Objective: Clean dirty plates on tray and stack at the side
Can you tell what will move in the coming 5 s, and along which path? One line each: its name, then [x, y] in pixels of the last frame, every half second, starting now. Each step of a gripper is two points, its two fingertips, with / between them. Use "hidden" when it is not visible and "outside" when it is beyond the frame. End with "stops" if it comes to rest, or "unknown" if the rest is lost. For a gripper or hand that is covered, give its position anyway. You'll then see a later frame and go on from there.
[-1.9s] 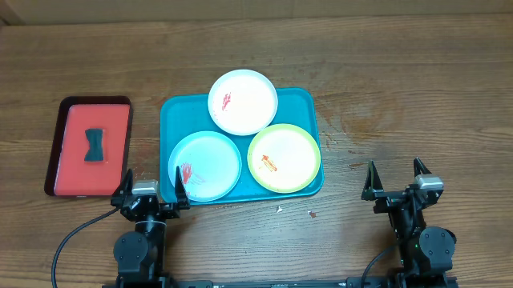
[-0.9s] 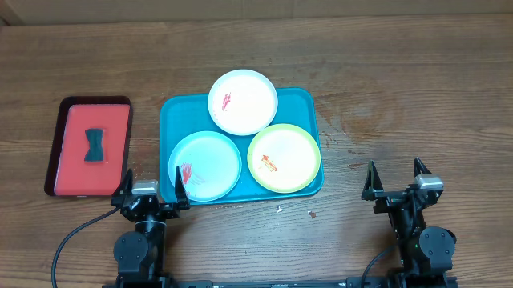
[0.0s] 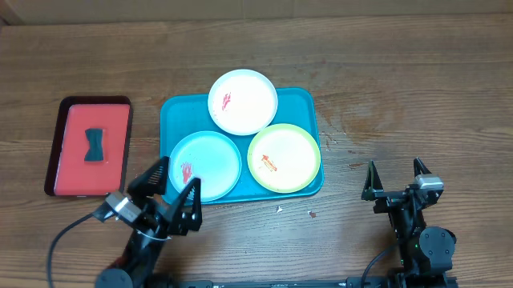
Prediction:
robot's left gripper: [167, 156]/[195, 175] [104, 127]/[149, 112] [57, 143]/[94, 121] [83, 140]/[109, 129] [87, 145]/[109, 136] [77, 157]/[112, 144] [97, 160]/[102, 158] [91, 144]/[92, 143] [99, 161]/[102, 159] [78, 152]/[104, 140] [83, 167]/[115, 151]

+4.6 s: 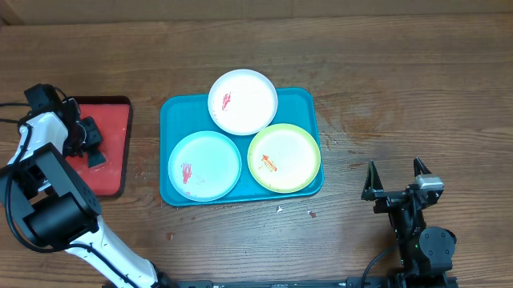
green and pink sponge: [94, 150] [94, 150] [85, 140] [77, 130] [72, 123] [80, 130] [88, 136] [103, 142] [150, 146] [197, 149] [203, 164]
robot's left gripper: [86, 147]/[96, 142] [90, 169]/[112, 157] [80, 164]/[113, 148] [93, 167]/[94, 167] [80, 118]/[80, 118] [72, 97]/[73, 97] [77, 111]/[77, 111] [93, 134]/[93, 134] [128, 83]/[128, 82] [212, 143]/[212, 142] [201, 166]/[212, 163]

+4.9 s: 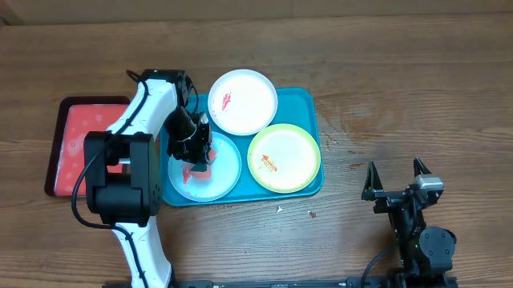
robot's left gripper: [204, 165]/[208, 164] [203, 152]/[216, 148] [96, 142]/[136, 118] [88, 146]/[125, 118] [95, 145]/[130, 116] [98, 145]/[133, 115] [98, 145]/[133, 115] [98, 144]/[133, 114] [98, 144]/[133, 114] [120, 134]/[137, 122] [154, 140]/[170, 132]
robot's right gripper: [371, 162]/[414, 160] [372, 162]/[414, 160] [372, 162]/[414, 160] [361, 184]/[391, 154] [394, 154]/[435, 140] [291, 132]/[307, 129] [235, 151]/[253, 150] [229, 159]/[245, 157] [232, 161]/[248, 159] [238, 165]/[242, 165] [235, 165]/[242, 164]

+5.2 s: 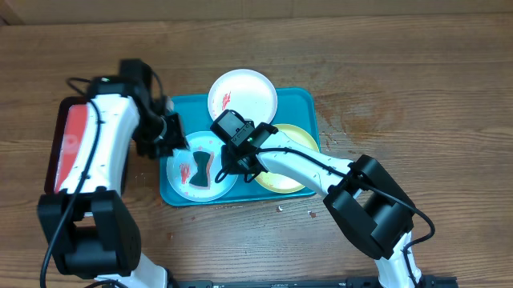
green and pink sponge: [201, 169] [201, 170] [199, 170] [200, 167] [203, 162] [205, 157] [180, 162] [155, 143] [106, 152] [91, 158] [91, 158]
light blue plate: [202, 166] [202, 166] [201, 166] [200, 166] [200, 166] [200, 166] [197, 167] [197, 167] [205, 138] [206, 122] [207, 124]
robot's left gripper: [173, 152]/[187, 147] [191, 169]/[207, 165] [192, 170]/[207, 166] [194, 173]/[206, 170] [177, 168]/[177, 168] [203, 153]/[203, 153] [166, 164]/[166, 164] [156, 133]/[156, 133] [83, 152]/[83, 151] stops
robot's right gripper: [235, 165]/[242, 164] [235, 165]/[241, 165] [237, 167]/[239, 167] [238, 166]/[239, 166] [238, 167]/[240, 167] [238, 166]/[240, 166] [237, 166]/[239, 166] [236, 164]/[236, 164] [244, 122]/[244, 122] [232, 109]/[232, 109] [233, 106]/[233, 106]

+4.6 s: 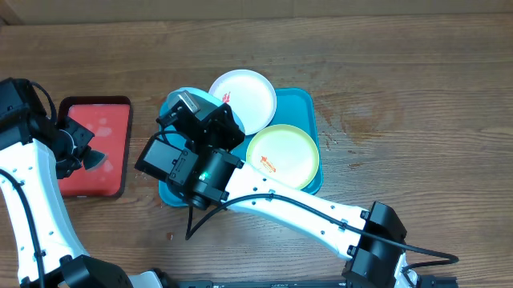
green and pink sponge: [91, 158] [91, 158] [91, 158] [90, 156] [90, 156] [93, 153] [96, 151] [99, 149] [110, 145] [121, 140] [156, 137]
light blue plate: [205, 121] [208, 125] [249, 120] [335, 111] [372, 117] stops
white plate: [241, 102] [241, 102] [241, 102] [241, 102] [241, 102] [241, 102] [241, 102] [239, 106] [226, 123] [214, 140] [207, 150]
robot's left gripper: [83, 152]/[84, 152] [83, 152]/[84, 152] [84, 152]/[84, 152] [83, 150]/[83, 150] [83, 150]/[83, 149] [84, 149]/[84, 148] [90, 145]/[90, 144] [90, 144]/[90, 144] [90, 144]/[90, 144] [92, 144]/[92, 143] [159, 125]/[159, 124]
robot's right gripper: [233, 108]/[233, 108] [233, 107]/[233, 107] [264, 106]/[264, 106] [388, 125]/[388, 125] [383, 121]/[406, 135] [311, 99]/[337, 103] [271, 101]/[291, 103] [263, 111]/[279, 113] [271, 109]/[273, 109] [238, 132]/[238, 132] [245, 144]/[245, 144]

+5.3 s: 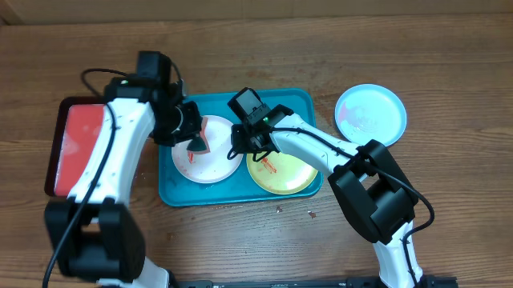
green and pink sponge: [199, 137] [207, 150] [188, 149] [199, 130] [207, 136] [157, 145] [101, 149] [98, 150] [97, 150] [96, 150] [102, 146]
white plate: [208, 149] [209, 144] [208, 142] [214, 134] [214, 136] [209, 137] [206, 127] [228, 97] [249, 87] [269, 90] [369, 92]
robot's left gripper: [196, 135]/[196, 135] [207, 147]/[207, 147] [181, 146]/[181, 146] [203, 126]/[203, 126] [229, 139]/[229, 139] [151, 133]/[151, 133] [93, 145]/[93, 145] [91, 146]/[91, 146] [92, 145]/[92, 145] [91, 144]/[92, 144] [97, 140]/[97, 139]
robot's right gripper: [245, 144]/[245, 144] [247, 141]/[247, 141] [246, 140]/[246, 140] [250, 137]/[251, 137] [251, 136]/[251, 136] [248, 137]/[248, 137] [235, 105]/[235, 105] [251, 80]/[251, 80] [242, 96]/[242, 96] [314, 85]/[314, 85] [403, 105]/[403, 105]

